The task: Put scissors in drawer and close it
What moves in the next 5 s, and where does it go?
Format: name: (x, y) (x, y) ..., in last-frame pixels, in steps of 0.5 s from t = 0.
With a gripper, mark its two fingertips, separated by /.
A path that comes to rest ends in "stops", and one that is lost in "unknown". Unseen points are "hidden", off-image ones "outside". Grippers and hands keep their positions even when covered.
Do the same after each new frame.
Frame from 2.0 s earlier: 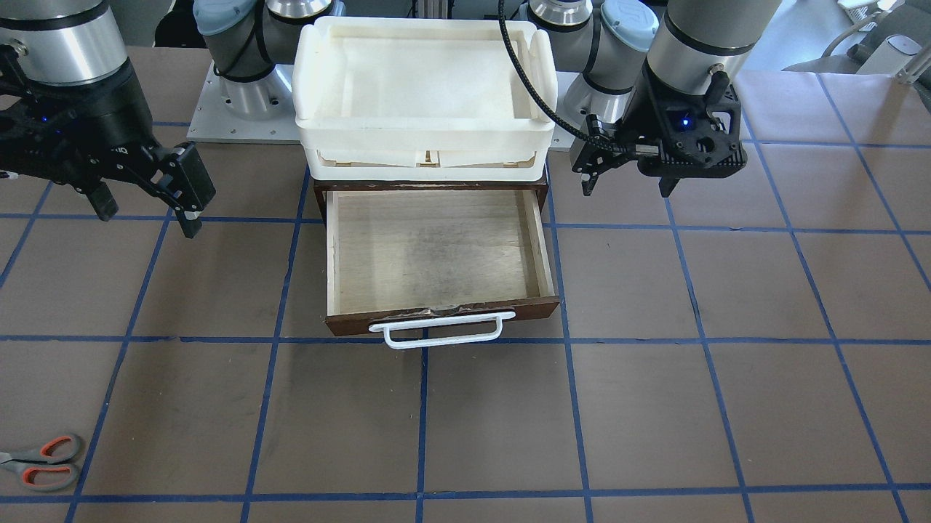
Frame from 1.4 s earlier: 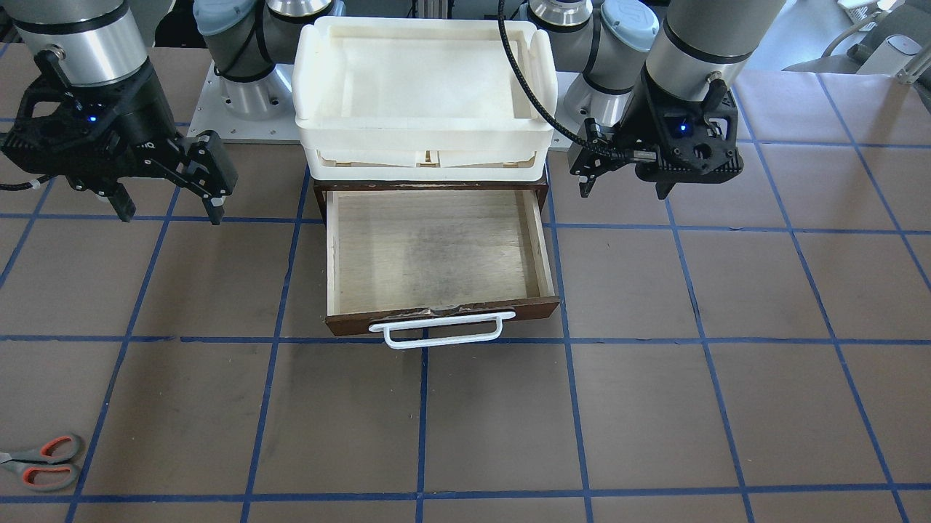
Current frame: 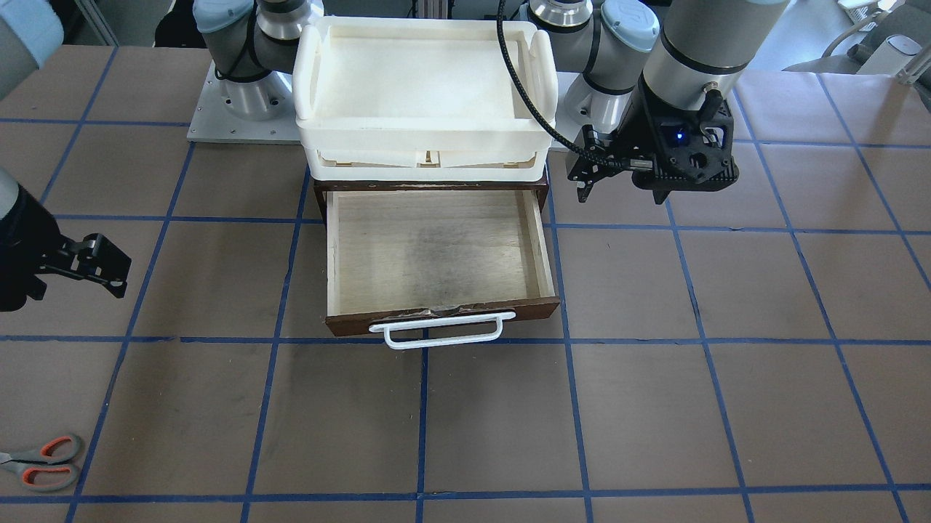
left gripper: (35, 298)/(119, 295) (3, 349)/(54, 348) (0, 380)/(42, 373) (0, 410)/(36, 395) (0, 441)/(42, 414) (0, 450)/(37, 420) (0, 457)/(31, 426) (0, 464)/(25, 431) (0, 467)/(29, 431) (0, 463)/(26, 428) (0, 456)/(17, 422)

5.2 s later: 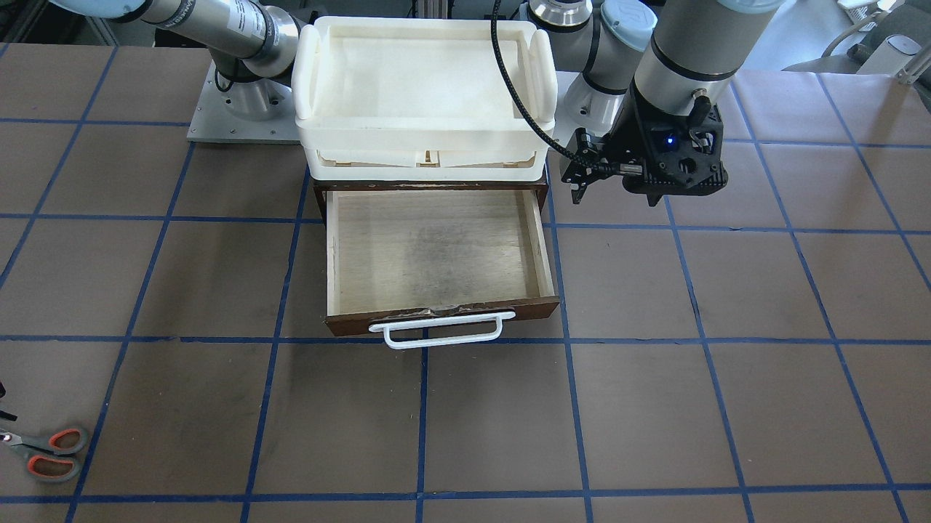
orange-handled scissors: (29, 449) (29, 448) (29, 448) (30, 447) (30, 446) (39, 440) (118, 382) (198, 324) (281, 272) (389, 261) (418, 258)
left gripper: (0, 453)/(15, 420) (7, 461)/(25, 422) (13, 468)/(36, 424) (14, 465)/(33, 427) (13, 460)/(28, 431) (20, 450)/(31, 429) (95, 396)/(105, 376) (171, 342)/(178, 323) (251, 292)/(257, 274) (371, 276)/(373, 261) (406, 275)/(409, 261)

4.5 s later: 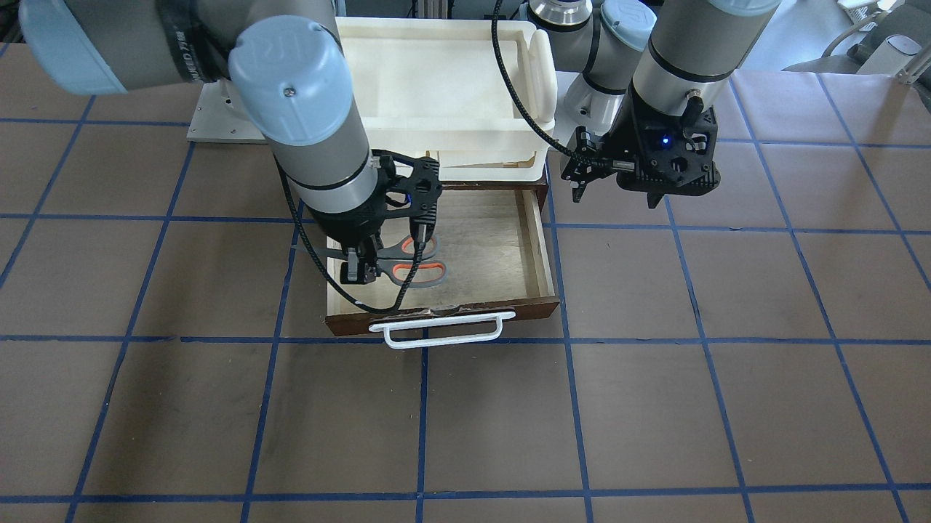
orange-handled scissors: (388, 261) (417, 258) (444, 256) (447, 276) stops
left gripper: (370, 276)/(372, 261) (405, 275)/(408, 261) (438, 275)/(439, 261) (438, 280)/(439, 267) (403, 278)/(417, 253) (355, 274)/(386, 235) (305, 265)/(352, 218) (247, 241)/(313, 205) (189, 217)/(274, 192) (184, 200)/(271, 183) (187, 183)/(275, 175)
right gripper: (576, 202)/(652, 206) (576, 202)/(652, 208) (576, 202)/(653, 209) (575, 203)/(652, 212) (570, 219)/(647, 227) (563, 241)/(641, 246) (543, 269)/(620, 274) (490, 316)/(562, 321) (436, 363)/(504, 368) (420, 367)/(477, 372) (412, 364)/(455, 369)

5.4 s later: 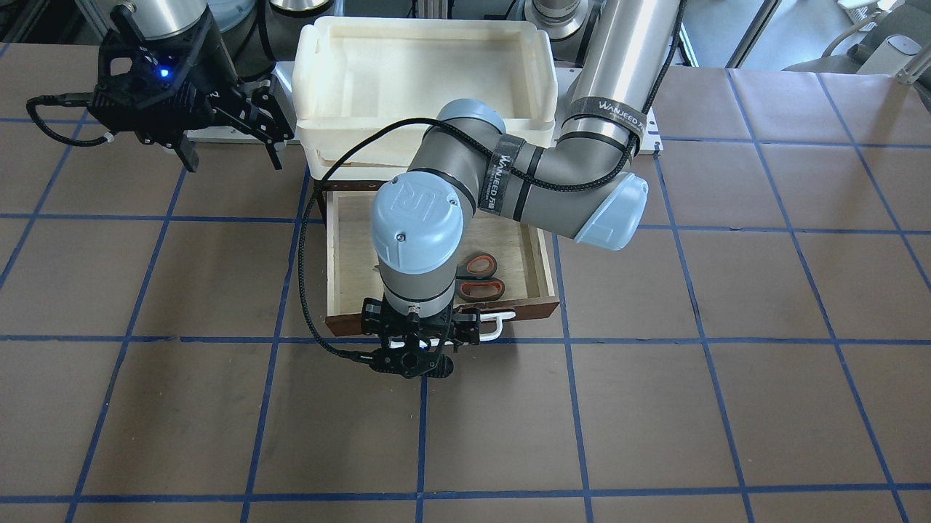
orange-handled scissors: (447, 276) (446, 273) (446, 271) (444, 266) (442, 255) (440, 246) (438, 240) (437, 234) (436, 226) (436, 218) (436, 208)
wooden drawer with white handle: (438, 261) (437, 259) (437, 256) (436, 252) (434, 243) (432, 235) (431, 229) (431, 224) (431, 216) (431, 209) (431, 201)
left gripper: (191, 169)/(278, 167) (179, 172)/(267, 173) (167, 176)/(256, 179) (161, 177)/(251, 182) (170, 171)/(258, 178) stops
right gripper: (404, 360)/(436, 366) (407, 355)/(435, 360) (409, 350)/(434, 353) (411, 342)/(434, 345) (413, 330)/(434, 332) (415, 320)/(435, 321) (415, 313)/(436, 314) (416, 306)/(436, 307) (418, 296)/(439, 297) (420, 287)/(441, 289) (422, 278)/(442, 279)

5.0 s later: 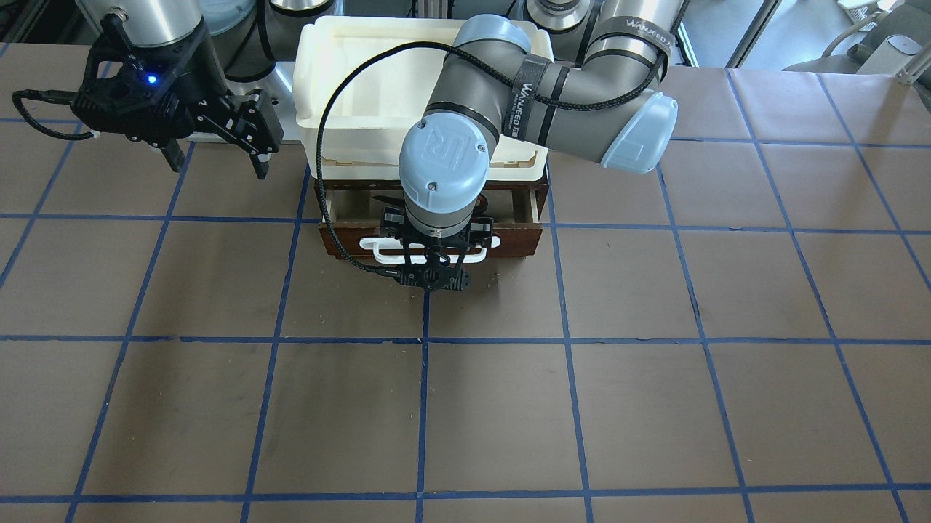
wooden drawer with white handle: (431, 200) (431, 194) (431, 188) (431, 182) stops
right gripper: (422, 278)/(442, 279) (425, 269)/(445, 271) (427, 261)/(448, 263) (429, 256)/(449, 257) (432, 251)/(452, 253) (436, 248)/(456, 249) (440, 252)/(480, 255) (468, 241)/(525, 242) (521, 211)/(588, 208) (575, 180)/(651, 174) (597, 166)/(673, 158)

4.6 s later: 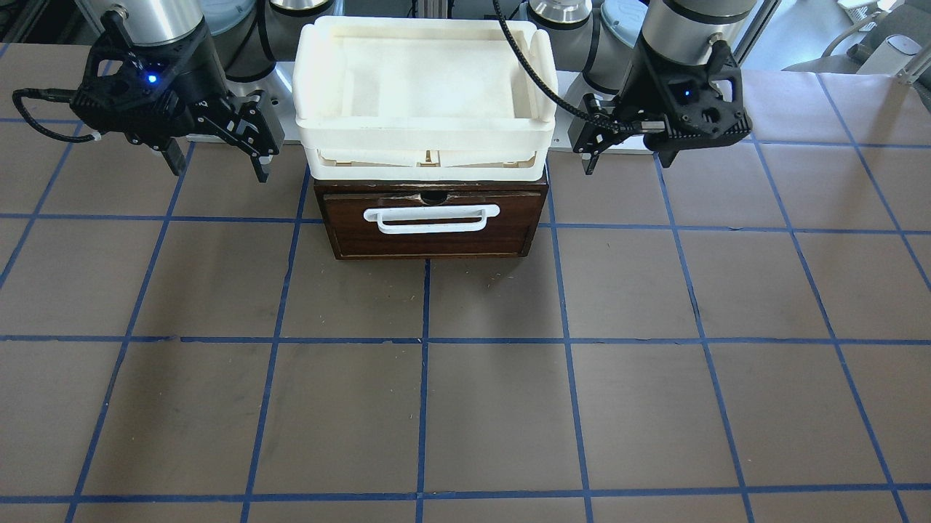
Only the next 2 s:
right gripper: (588, 173)/(666, 166) (599, 163)/(675, 156) (604, 166)/(678, 159) (604, 176)/(679, 169) (604, 185)/(679, 177)

